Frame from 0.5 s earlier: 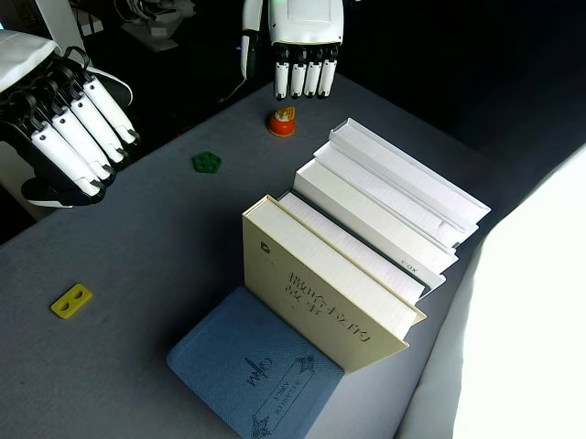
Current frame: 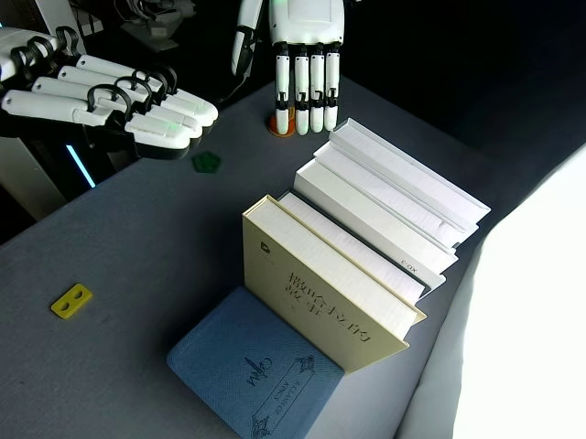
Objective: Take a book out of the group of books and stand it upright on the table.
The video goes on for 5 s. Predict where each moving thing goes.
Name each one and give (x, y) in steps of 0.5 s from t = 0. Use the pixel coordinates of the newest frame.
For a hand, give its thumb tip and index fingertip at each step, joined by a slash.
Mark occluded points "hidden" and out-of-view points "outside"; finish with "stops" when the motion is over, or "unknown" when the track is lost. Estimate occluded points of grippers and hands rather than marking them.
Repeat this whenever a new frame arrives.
black hardcover book: (333, 273) (333, 273) (333, 273) (330, 270) (312, 257) (294, 243) (275, 231) (263, 226) (258, 231) (255, 236) (254, 238)
left robot hand: (165, 103)/(215, 115) (196, 115)/(253, 141) (226, 128)/(290, 167) (247, 135)/(315, 184) (225, 126)/(290, 166) (203, 117)/(265, 148) (185, 117)/(242, 146) (177, 142)/(225, 164) (167, 167)/(210, 186) (150, 170)/(194, 197) (129, 152)/(173, 196)

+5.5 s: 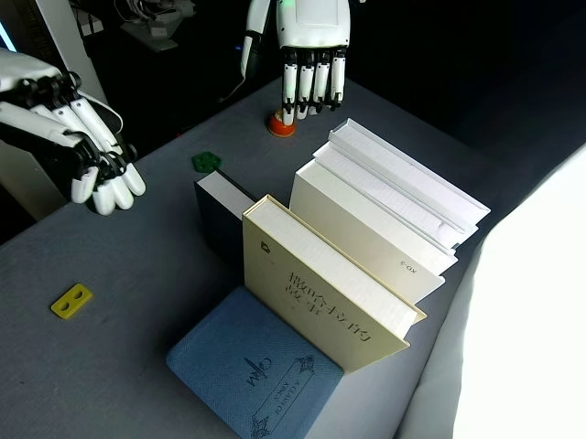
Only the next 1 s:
left robot hand: (119, 130)/(141, 191) (114, 122)/(106, 171) (116, 107)/(114, 157)
right robot hand: (246, 77)/(287, 123) (254, 79)/(289, 98) (256, 80)/(293, 97)

